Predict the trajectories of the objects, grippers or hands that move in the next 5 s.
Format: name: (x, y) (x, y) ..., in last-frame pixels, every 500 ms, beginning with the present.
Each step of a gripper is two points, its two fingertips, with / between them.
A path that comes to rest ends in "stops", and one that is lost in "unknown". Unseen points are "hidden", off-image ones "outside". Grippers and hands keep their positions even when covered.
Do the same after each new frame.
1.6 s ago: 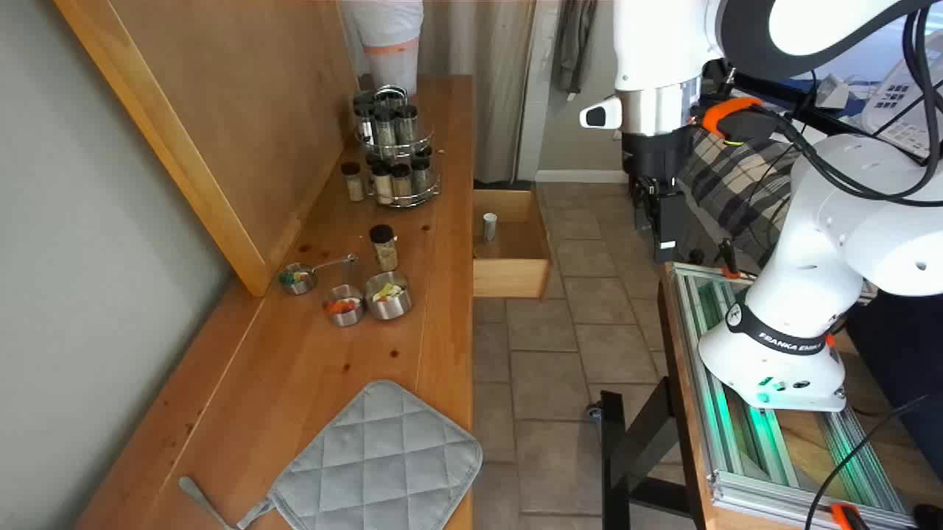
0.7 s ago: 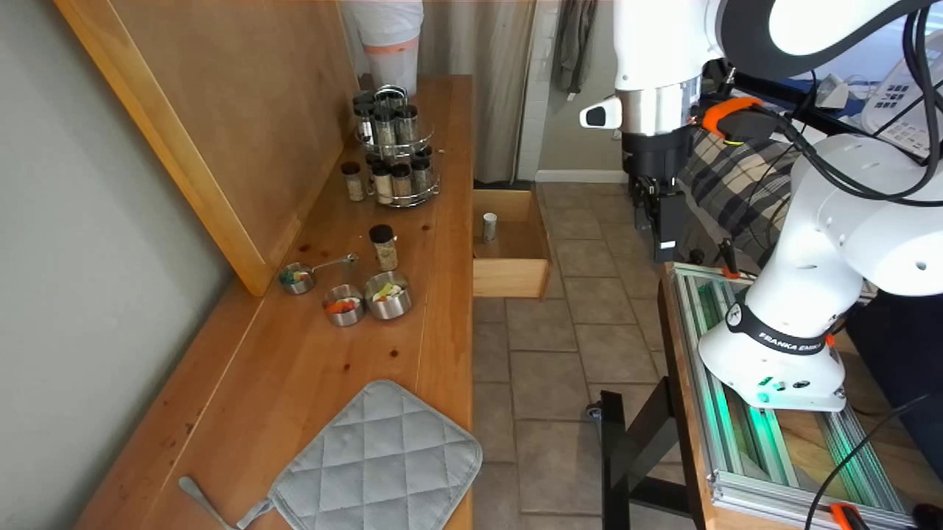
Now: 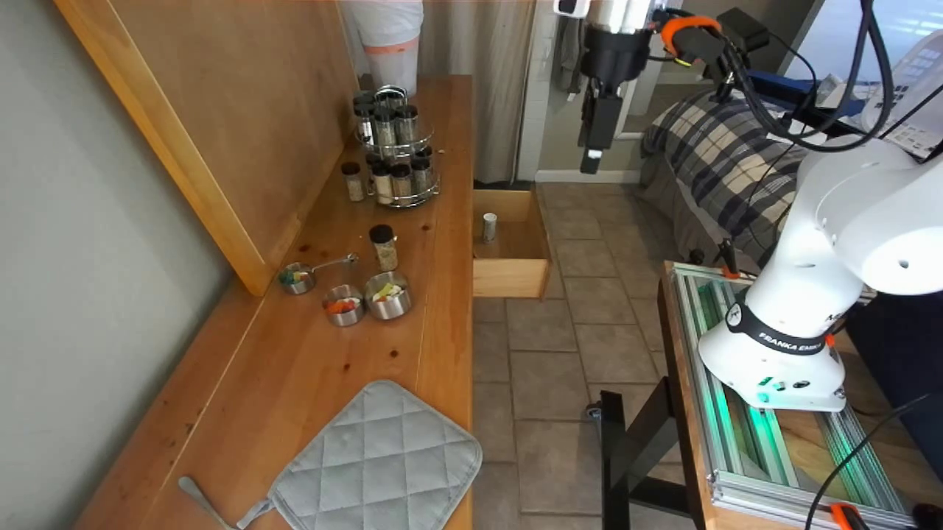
gripper: (582, 144)/(585, 169) (501, 84)/(495, 106) (465, 64)/(451, 83) (464, 62)/(450, 81) (441, 57)/(429, 73) (414, 62)/(409, 80) (405, 68)/(401, 85) (397, 81)/(393, 97) (392, 91)/(387, 98) stops

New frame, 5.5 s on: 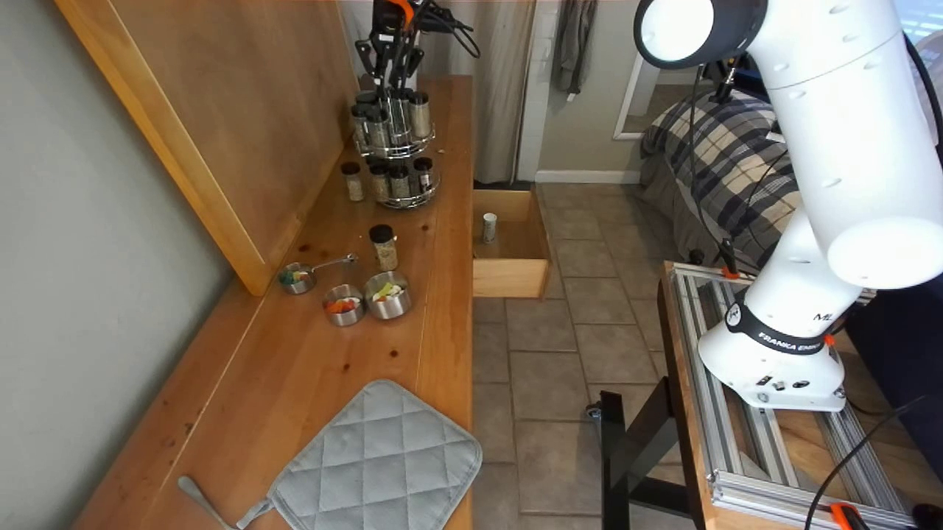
gripper: (394, 95)/(382, 95) (399, 98)/(377, 94) (400, 80)/(356, 72) (396, 54)/(353, 50) (407, 49)/(377, 49) (414, 67)/(397, 71) (413, 62)/(410, 75) (393, 56)/(399, 75) (393, 54)/(401, 73) (400, 66)/(420, 82) (393, 79)/(420, 92)

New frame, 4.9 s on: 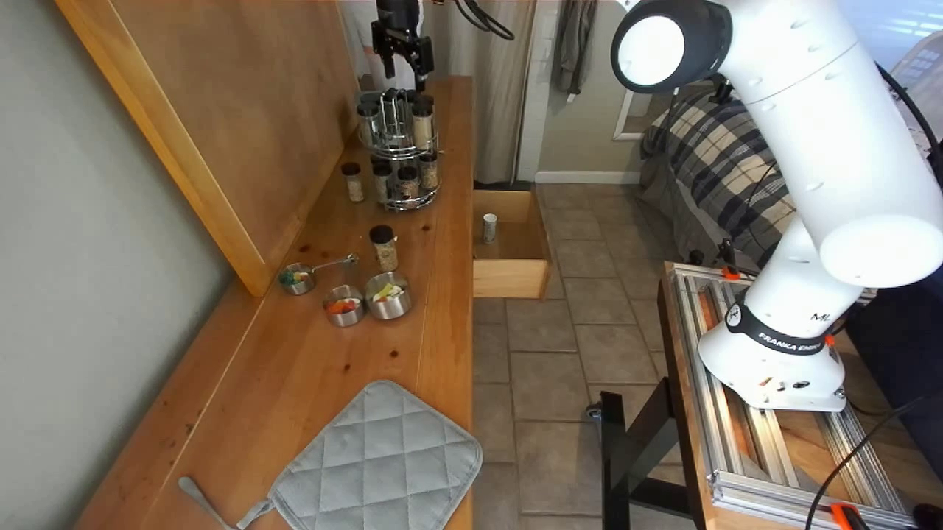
gripper: (394, 76)/(421, 89) (390, 91)/(412, 100) (393, 95)/(405, 100) (401, 91)/(413, 101) (407, 95)/(410, 100) (410, 96)/(410, 101) (413, 97)/(410, 102) (414, 96)/(408, 103) (425, 73)/(410, 87) (431, 48)/(417, 63) (436, 36)/(427, 54)

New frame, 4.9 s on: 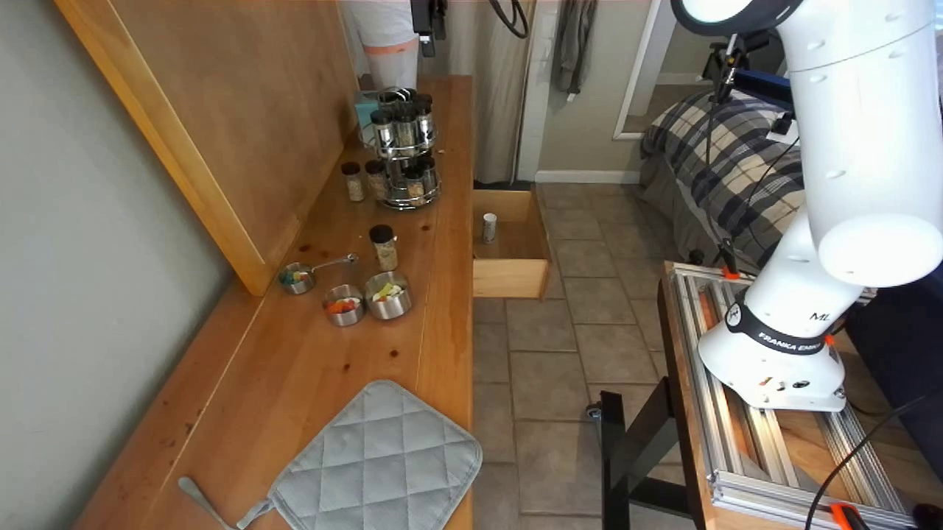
gripper: (442, 38)/(431, 55) (418, 44)/(413, 65) (451, 82)/(445, 99) (473, 93)/(469, 110) (473, 94)/(468, 110) (481, 114)/(477, 131) (488, 152)/(483, 170) (481, 159)/(476, 179) (470, 159)/(465, 181) (460, 159)/(453, 180) (459, 159)/(451, 180)

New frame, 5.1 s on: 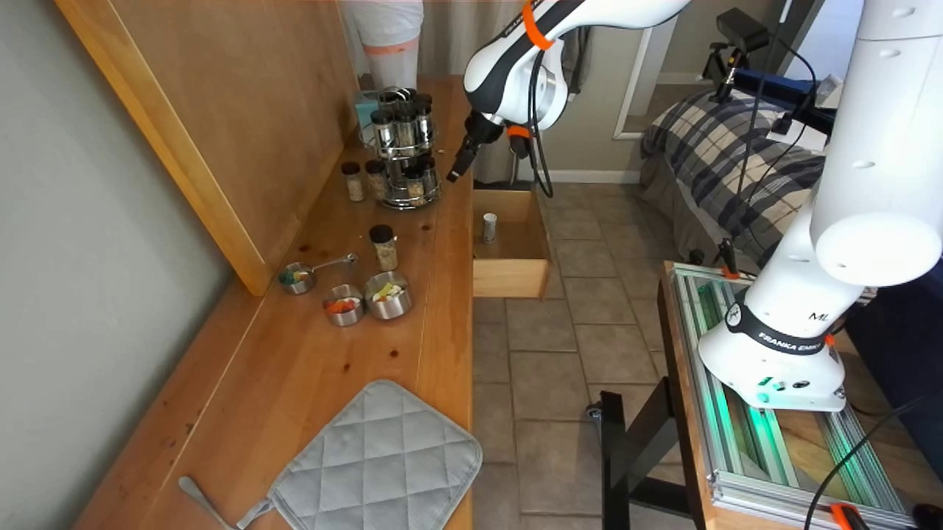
gripper: (459, 159)/(451, 180) (454, 164)/(446, 184) (443, 162)/(432, 180) (437, 167)/(429, 179) (434, 168)/(425, 180) (432, 169)/(425, 180) (432, 170)/(425, 179) (430, 169)/(424, 177) (430, 165)/(425, 174) (434, 159)/(429, 168) (437, 160)/(432, 170)

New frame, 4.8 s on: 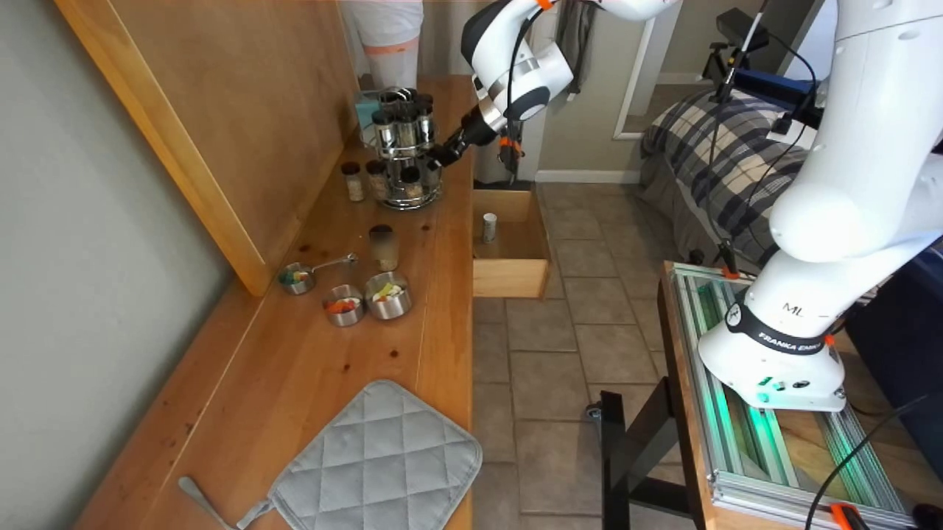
gripper: (436, 159)/(432, 169) (438, 161)/(434, 171) (438, 161)/(435, 172) (440, 163)/(439, 174) (442, 164)/(442, 176) (443, 162)/(443, 173) (443, 162)/(444, 175) (447, 158)/(449, 171) stops

